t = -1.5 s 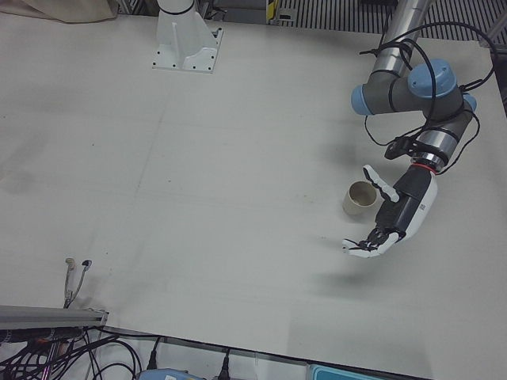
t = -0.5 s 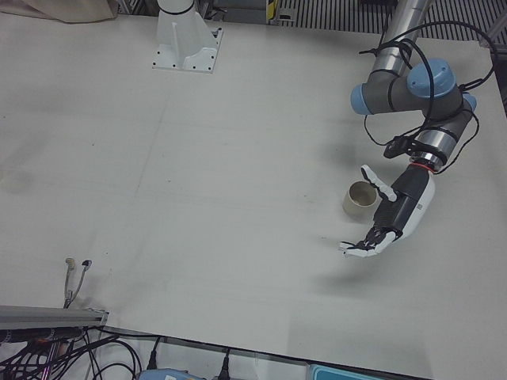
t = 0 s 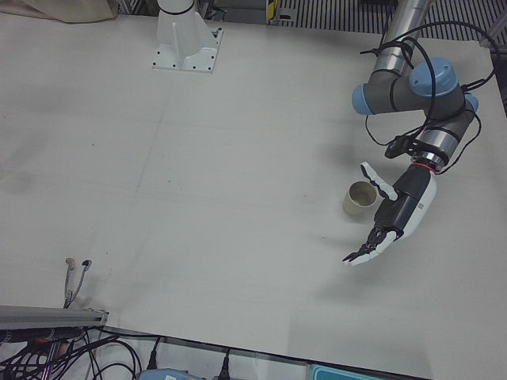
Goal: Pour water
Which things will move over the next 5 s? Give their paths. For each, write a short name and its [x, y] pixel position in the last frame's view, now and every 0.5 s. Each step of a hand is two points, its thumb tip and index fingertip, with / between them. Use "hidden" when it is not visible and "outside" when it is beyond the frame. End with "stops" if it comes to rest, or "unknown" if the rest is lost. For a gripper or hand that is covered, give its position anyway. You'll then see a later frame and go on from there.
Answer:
right robot hand: [363, 164]/[345, 261] [357, 160]/[336, 255] [351, 156]/[326, 248] [352, 145]/[325, 237] [356, 128]/[327, 223] [348, 115]/[340, 234] [356, 116]/[367, 229] [377, 126]/[402, 208] [383, 137]/[413, 202] [373, 150]/[398, 213] [363, 163]/[382, 224]

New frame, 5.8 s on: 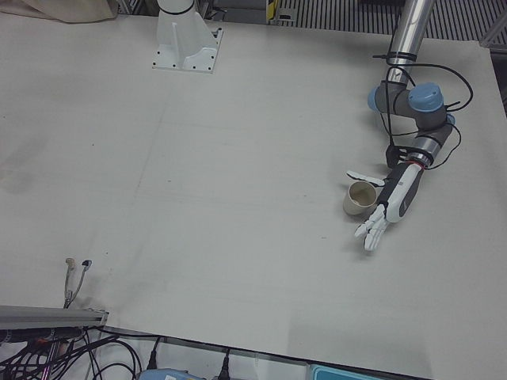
beige cup: [360, 198] [361, 198] [361, 198] [360, 198] [351, 194] stops
right robot hand: [347, 173]/[356, 234] [348, 178]/[352, 225] [349, 183]/[349, 216] [348, 186]/[344, 208] [337, 182]/[334, 204] [333, 180]/[330, 202] [333, 181]/[330, 203] [333, 181]/[330, 203] [333, 180]/[331, 202] stops

